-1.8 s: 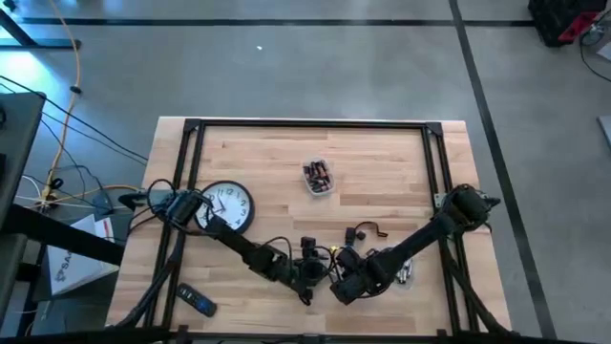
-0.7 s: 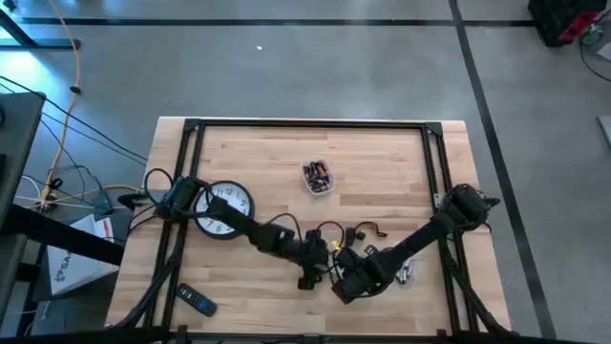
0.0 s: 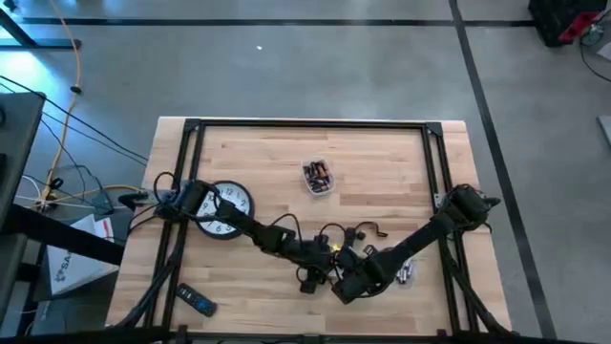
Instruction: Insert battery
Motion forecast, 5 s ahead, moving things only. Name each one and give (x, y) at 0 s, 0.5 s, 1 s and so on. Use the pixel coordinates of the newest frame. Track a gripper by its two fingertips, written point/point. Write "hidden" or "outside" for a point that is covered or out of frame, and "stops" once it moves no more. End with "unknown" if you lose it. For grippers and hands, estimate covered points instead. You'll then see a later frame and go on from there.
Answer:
right gripper: (330, 272)/(339, 263) (326, 271)/(333, 262) (322, 270)/(327, 261) (319, 269)/(323, 259) (317, 268)/(320, 259) (315, 268)/(318, 260) (317, 269)/(319, 262) (320, 270)/(320, 264) (317, 270)/(317, 264) stops

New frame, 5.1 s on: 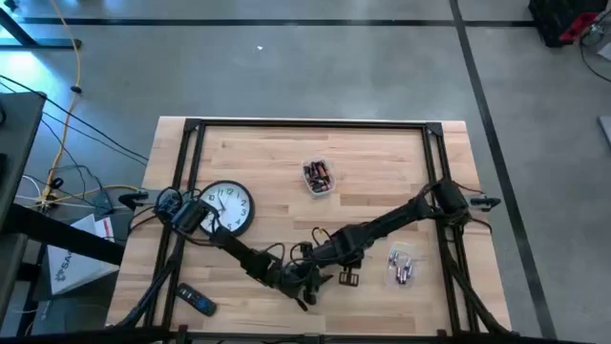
left gripper: (326, 264)/(334, 276) (330, 267)/(334, 275) (332, 269)/(334, 275) (333, 270)/(334, 276) (335, 271)/(336, 276) (336, 271)/(337, 277) (335, 269)/(337, 274) (335, 269)/(336, 274) (341, 264)/(340, 270) (344, 262)/(343, 269) (345, 261)/(344, 268)
right gripper: (315, 268)/(315, 262) (317, 270)/(317, 264) (321, 272)/(321, 266) (324, 273)/(324, 267) (326, 274)/(326, 268) (327, 274)/(327, 269) (330, 274)/(330, 269) stops

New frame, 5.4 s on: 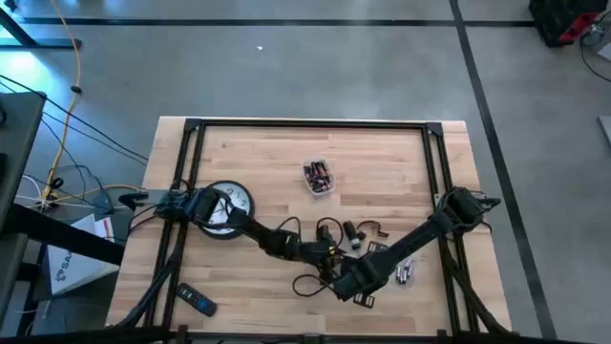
left gripper: (345, 259)/(344, 266) (343, 271)/(342, 277) (342, 271)/(342, 278) (342, 271)/(342, 278) (344, 273)/(345, 280) stops
right gripper: (336, 277)/(336, 271) (332, 275)/(332, 270) (326, 272)/(326, 267) (321, 269)/(321, 264) (326, 271)/(326, 265) (329, 272)/(330, 265) (339, 277)/(342, 265) (340, 278)/(346, 265) (353, 283)/(360, 271) (366, 288)/(373, 276) (377, 294)/(385, 282)

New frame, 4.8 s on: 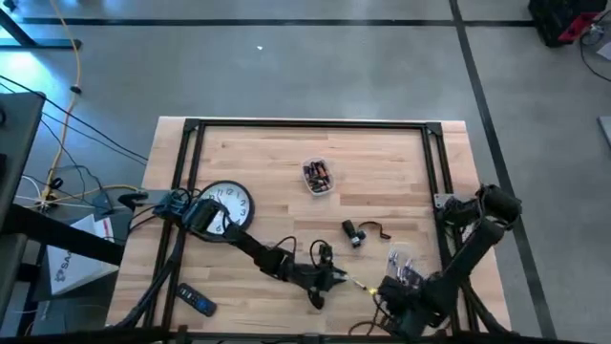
clear tub of silver batteries: (402, 267) (406, 257) (409, 251) stops
right gripper: (373, 291)/(382, 280) (375, 294)/(380, 285) (370, 295)/(374, 288) (363, 297)/(369, 286) (359, 293)/(364, 286) (360, 291)/(363, 286) (360, 286)/(362, 281) (357, 277)/(359, 272) (355, 274)/(356, 270) stops

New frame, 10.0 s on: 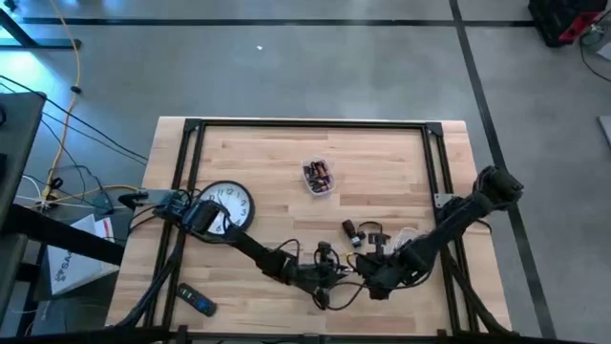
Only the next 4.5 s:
slim silver penlight: (345, 269) (345, 271) (344, 272) (344, 272) (343, 273) (343, 271) (342, 264) (338, 257) (331, 247) (327, 241)
left gripper: (347, 267)/(347, 274) (347, 268)/(347, 275) (347, 268)/(347, 276) (346, 269)/(347, 276) (346, 269)/(347, 277) (346, 267)/(347, 275) (345, 259)/(347, 267) (343, 252)/(345, 259) (336, 243)/(339, 249) (332, 236)/(335, 242)
right gripper: (356, 271)/(358, 267) (352, 273)/(354, 268) (350, 273)/(352, 269) (347, 273)/(349, 269) (346, 274)/(347, 269) (348, 273)/(350, 267) (354, 272)/(357, 265) (354, 273)/(361, 264) (348, 266)/(356, 254) (333, 256)/(343, 242)

